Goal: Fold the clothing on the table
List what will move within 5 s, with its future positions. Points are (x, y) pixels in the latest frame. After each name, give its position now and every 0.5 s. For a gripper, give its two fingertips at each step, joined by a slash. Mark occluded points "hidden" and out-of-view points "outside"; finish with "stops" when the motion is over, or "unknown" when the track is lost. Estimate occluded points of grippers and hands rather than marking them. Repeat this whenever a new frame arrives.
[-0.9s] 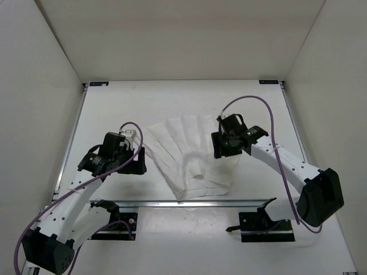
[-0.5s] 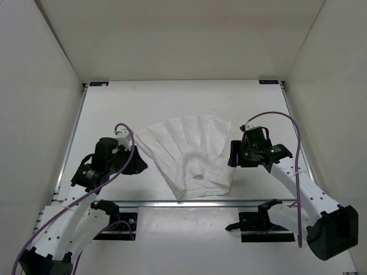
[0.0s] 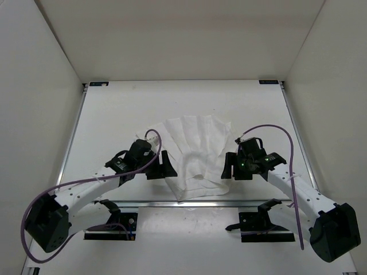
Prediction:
white pleated skirt: (192, 154) (193, 154) (191, 107) (190, 123) (189, 135) (188, 131) (185, 119) (185, 124) (188, 154) (190, 159) (192, 148)
left gripper: (177, 175)/(163, 178) (178, 185)/(175, 186) (167, 93)/(165, 95) (166, 138)/(158, 141) (165, 170)/(155, 174) (164, 163)/(157, 166) (158, 147)/(154, 150) (155, 151)/(154, 153) (154, 178)/(152, 180) (153, 171)/(151, 173) (156, 138)/(151, 145)
right gripper: (221, 178)/(235, 180) (224, 180)/(227, 182) (216, 102)/(218, 104) (218, 136)/(225, 138) (220, 163)/(230, 165) (218, 159)/(226, 162) (217, 140)/(222, 142) (218, 144)/(220, 145) (223, 179)/(225, 181) (227, 175)/(229, 177) (224, 135)/(228, 140)

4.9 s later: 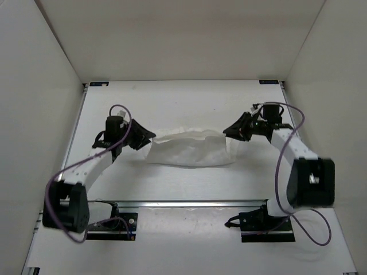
white pleated skirt: (192, 148) (190, 147) (189, 146) (190, 145) (191, 146) (185, 146) (179, 147) (176, 147) (173, 146) (171, 146) (169, 145)
left gripper: (156, 135)/(151, 142) (157, 147)/(148, 155) (157, 154)/(149, 160) (157, 158)/(153, 161) (157, 161)/(155, 163) (160, 163)/(159, 164) (162, 163)/(160, 165) (160, 162)/(157, 166) (159, 160)/(153, 166) (148, 150)/(144, 155) (150, 142)/(145, 147)
right gripper: (223, 132)/(226, 136) (226, 145)/(235, 152) (224, 154)/(234, 159) (225, 156)/(237, 164) (230, 159)/(235, 163) (204, 147)/(206, 149) (176, 141)/(178, 143) (160, 148)/(164, 149) (155, 151)/(163, 149) (163, 154)/(165, 156) (164, 143)/(166, 144)

